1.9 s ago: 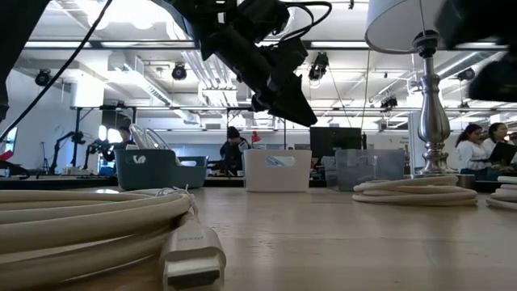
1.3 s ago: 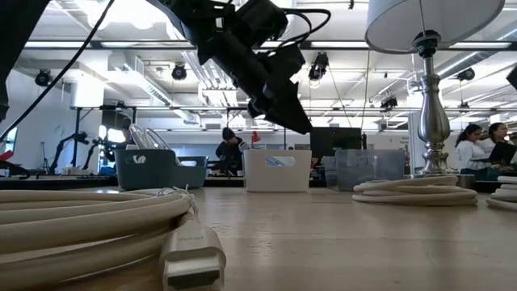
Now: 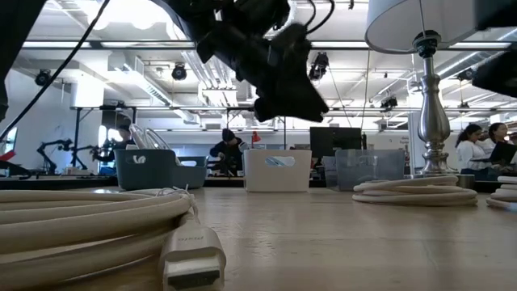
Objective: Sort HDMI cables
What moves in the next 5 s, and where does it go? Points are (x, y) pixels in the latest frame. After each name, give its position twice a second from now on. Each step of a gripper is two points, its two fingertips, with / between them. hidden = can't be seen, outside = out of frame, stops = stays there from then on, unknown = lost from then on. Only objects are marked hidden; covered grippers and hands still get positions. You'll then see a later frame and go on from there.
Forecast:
light blue coiled HDMI cable: hidden (449, 171) (408, 171) (393, 171) (360, 169) (336, 166) (286, 134) (254, 111) (260, 115) (277, 131) (275, 146)
cream coiled HDMI cable: (414, 191) (414, 191) (407, 191) (401, 190) (396, 189) stops
robot's left gripper: (321, 119)/(326, 111) (340, 82)/(342, 63) (334, 107)/(340, 90) (325, 124)/(332, 110) (324, 126)/(325, 124) (310, 136)/(311, 136) (276, 69)/(277, 68) (250, 37)/(251, 36) (278, 89)/(279, 89) (279, 103)/(280, 102) (262, 125)/(265, 125)
robot's right gripper: outside (408, 132)/(408, 132) (382, 134)/(382, 134) (371, 129)/(371, 129) (360, 122)/(360, 121) (373, 126)/(373, 125) (398, 139)/(397, 137) (398, 140)/(398, 138) (400, 143)/(398, 140) (409, 160)/(409, 157) (410, 161)/(410, 159)

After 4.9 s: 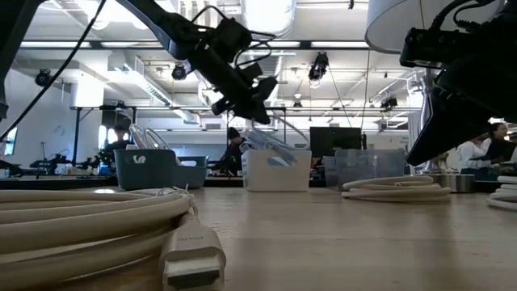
light blue coiled HDMI cable: hidden hidden hidden hidden hidden hidden hidden hidden (72, 143) (209, 49) (256, 68)
cream coiled HDMI cable: (97, 236) (97, 236) (97, 236) (97, 236) (97, 236) (97, 236) (97, 236) (97, 236) (112, 239) (125, 240) (125, 240)
robot's left gripper: (265, 122)/(267, 122) (248, 129)/(254, 130) (246, 122)/(255, 122) (260, 78)/(264, 69) (168, 103)/(164, 92) (61, 128)/(46, 122) outside outside (83, 144)/(81, 143) (199, 49)/(203, 47) (230, 70)/(235, 69)
robot's right gripper: (410, 161)/(410, 158) (410, 162)/(410, 159) (410, 162)/(409, 158) (392, 154)/(390, 148) (346, 144)/(347, 140) (333, 149)/(334, 143) (309, 134)/(310, 129) (306, 135)/(308, 130) (312, 143)/(314, 140) (316, 151)/(316, 150) (323, 156)/(322, 155)

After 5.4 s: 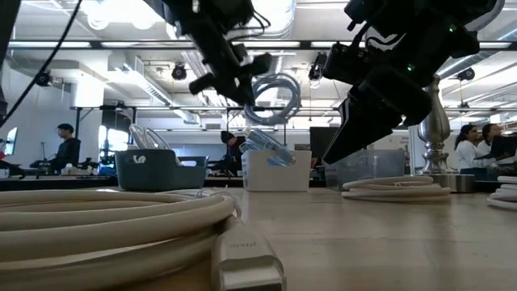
light blue coiled HDMI cable: (272, 99) (269, 141) stops
cream coiled HDMI cable: (396, 189) (396, 189) (396, 189) (396, 189) (396, 189) (396, 189) (396, 189) (396, 189) (394, 189) (393, 137) (368, 94)
robot's left gripper: (246, 105)/(251, 104) (242, 141)/(250, 140) (251, 133)/(260, 132) (264, 122)/(272, 120) (276, 121)/(284, 119) (281, 119)/(288, 118) (282, 118)/(289, 117) (281, 118)/(288, 117) (272, 134)/(279, 133) (263, 128)/(270, 128) (229, 98)/(236, 100)
robot's right gripper: (327, 161)/(327, 160) (338, 173)/(337, 172) (339, 174)/(338, 173) (349, 183)/(348, 182) (349, 179)/(348, 178) (348, 170)/(348, 170) (396, 173)/(395, 172) (396, 194)/(396, 190) (389, 201)/(389, 200) (380, 143)/(380, 143) (355, 90)/(355, 90)

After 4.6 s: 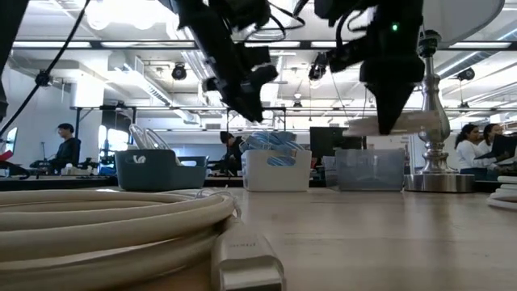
cream coiled HDMI cable: (393, 124) (362, 86) (363, 118) (345, 126) (342, 135) (352, 156) (346, 162) (340, 162) stops
clear plastic bin: (364, 170) (364, 170) (364, 170) (364, 170) (364, 170) (367, 170) (361, 170) (356, 170) stops
robot's left gripper: (254, 121)/(261, 121) (225, 95)/(233, 97) (211, 90)/(218, 91) stops
robot's right gripper: (384, 132)/(384, 131) (345, 87)/(346, 87) (335, 118)/(335, 118) (333, 127)/(334, 127) (325, 128)/(326, 129) (341, 150)/(342, 150) (334, 144)/(339, 146) (324, 107)/(328, 111) (401, 117)/(403, 126) outside outside

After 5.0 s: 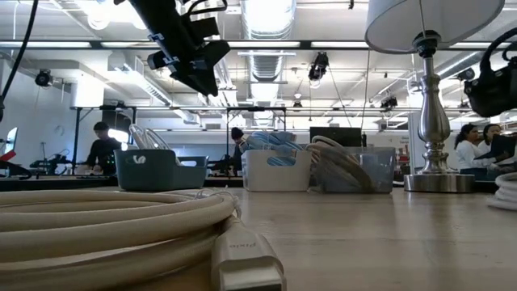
cream coiled HDMI cable: (508, 192) (493, 183) (431, 131) (369, 87) (356, 116) (346, 141) (346, 147) (346, 149) (346, 156) stops
robot's right gripper: outside outside (415, 115)/(415, 115) (357, 76)/(357, 76) (335, 119)/(336, 120) (322, 143)/(323, 144) (321, 143)/(324, 143) (315, 112)/(319, 113) (352, 144)/(354, 145) (339, 137)/(339, 137) (306, 79)/(306, 79)

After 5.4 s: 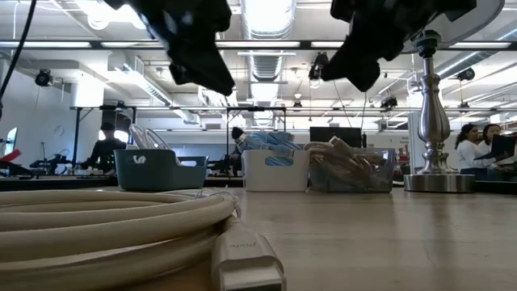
cream coiled HDMI cable: (125, 240) (125, 240) (131, 242) (137, 245) (143, 247) (137, 240) (142, 225) (229, 198) (298, 173) (309, 162) (307, 161)
robot's left gripper: (231, 92)/(234, 86) (163, 106)/(155, 89) (153, 187)/(146, 177) (145, 188)/(137, 172) (135, 197)/(126, 180) (133, 225)/(122, 217) (173, 209)/(173, 208) (236, 181)/(237, 181) (272, 136)/(273, 136) (278, 127)/(279, 127) (290, 113)/(291, 112)
robot's right gripper: (323, 76)/(323, 77) (327, 81)/(324, 86) (327, 82)/(322, 87) (328, 81)/(322, 87) (327, 81)/(321, 88) (328, 83)/(322, 90) (326, 81)/(320, 87) (321, 83)/(321, 94) (334, 109)/(334, 119) (338, 114)/(337, 124) (341, 122)/(341, 130)

